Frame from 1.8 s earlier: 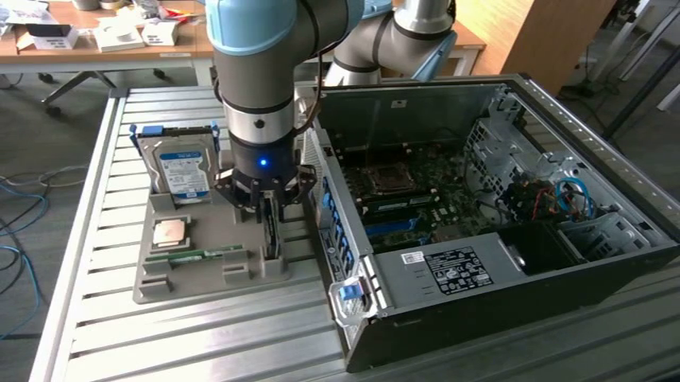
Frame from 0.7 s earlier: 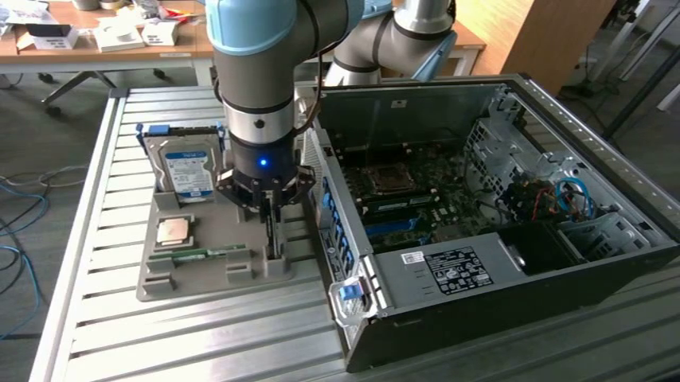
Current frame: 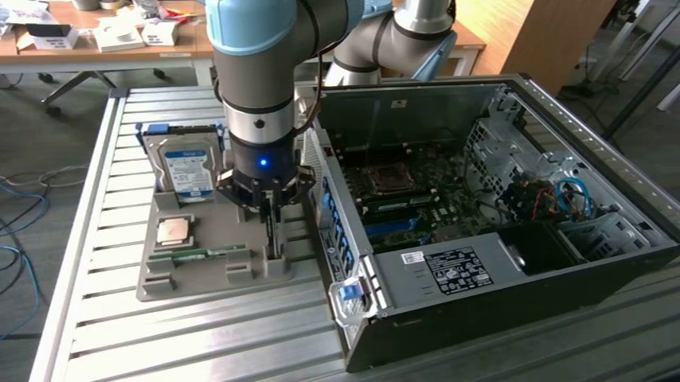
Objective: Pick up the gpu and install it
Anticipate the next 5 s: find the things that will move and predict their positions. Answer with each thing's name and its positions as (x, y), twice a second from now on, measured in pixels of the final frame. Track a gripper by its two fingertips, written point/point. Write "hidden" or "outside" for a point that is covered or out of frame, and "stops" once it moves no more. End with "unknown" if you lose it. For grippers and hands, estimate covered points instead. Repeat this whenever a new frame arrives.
graphics card: (272, 226) (272, 226) (272, 226) (272, 226) (272, 226) (272, 226) (272, 225) (272, 221) (271, 216) (271, 211) (271, 206)
gripper: (278, 217)/(267, 218) (278, 217)/(267, 218) (278, 217)/(267, 218) (278, 217)/(267, 218) (278, 217)/(266, 218) (278, 217)/(266, 218) (278, 216)/(266, 217) (277, 213)/(266, 214) (277, 208)/(266, 209) (277, 202)/(265, 203) (277, 199)/(265, 200)

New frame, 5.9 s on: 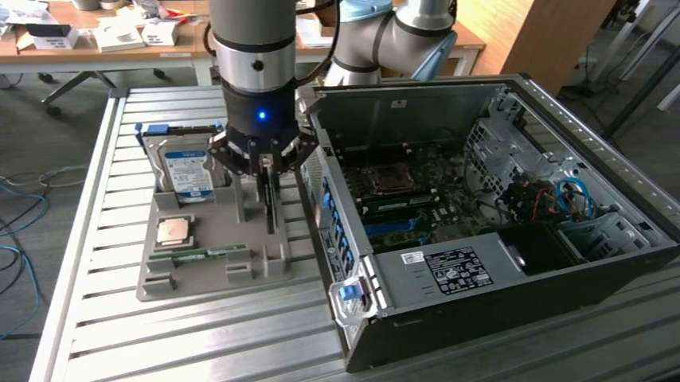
graphics card: (270, 197) (269, 190) (269, 182) (269, 173) (268, 162) (268, 152) (267, 134) (266, 123) (266, 117) (266, 111) (269, 109)
gripper: (276, 188)/(263, 189) (276, 180)/(263, 181) (275, 173)/(262, 174) (275, 166)/(262, 167) (274, 157)/(261, 158) (274, 145)/(260, 146) (273, 126)/(258, 127) (272, 116)/(257, 117) (272, 108)/(257, 108) stops

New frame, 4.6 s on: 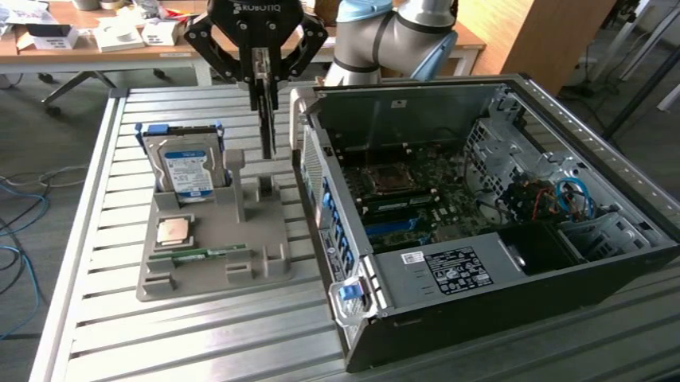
graphics card: (266, 109) (270, 109) (274, 108) (279, 107) (287, 106) (297, 105) (307, 105) (317, 104) (327, 103) (337, 103) (347, 102)
gripper: (271, 107)/(257, 107) (271, 107)/(257, 107) (274, 106)/(259, 107) (282, 105)/(267, 106) (292, 105)/(277, 105) (301, 104)/(287, 104) (311, 103)/(297, 103) (320, 102)/(306, 103) (330, 101)/(317, 102) (340, 100)/(327, 101) (350, 100)/(336, 100)

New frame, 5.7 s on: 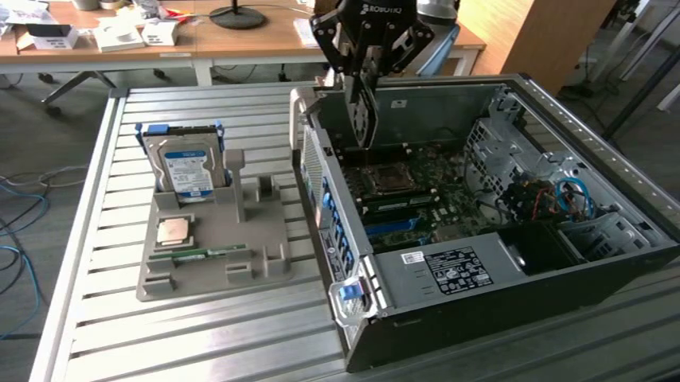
graphics card: (361, 101) (373, 100) (385, 99) (396, 98) (411, 96) (422, 95) (431, 94) (435, 93) (436, 93) (439, 92) (450, 91)
gripper: (365, 98)/(352, 99) (375, 97)/(363, 98) (387, 96)/(374, 96) (398, 95)/(386, 95) (411, 93)/(399, 94) (423, 92)/(412, 92) (435, 91)/(424, 91) (439, 91)/(428, 91) (440, 91)/(429, 91) (443, 90)/(432, 91) (456, 90)/(445, 90)

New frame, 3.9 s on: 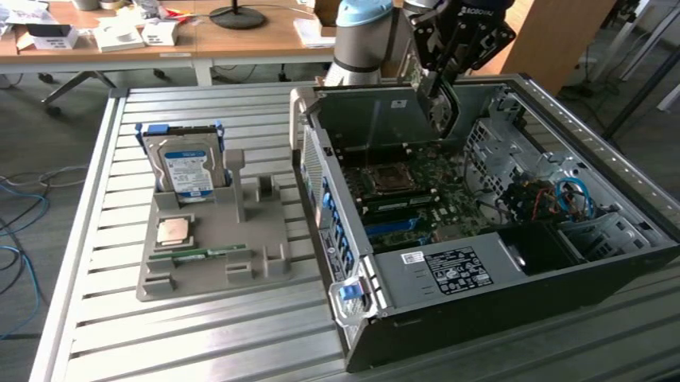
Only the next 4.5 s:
graphics card: (436, 93) (439, 93) (447, 92) (460, 90) (467, 89) (474, 88) stops
gripper: (439, 91)/(428, 91) (442, 91)/(431, 91) (453, 90)/(442, 90) (465, 89)/(454, 89) (474, 88)/(464, 88) (479, 88)/(469, 88) (484, 87)/(474, 88) stops

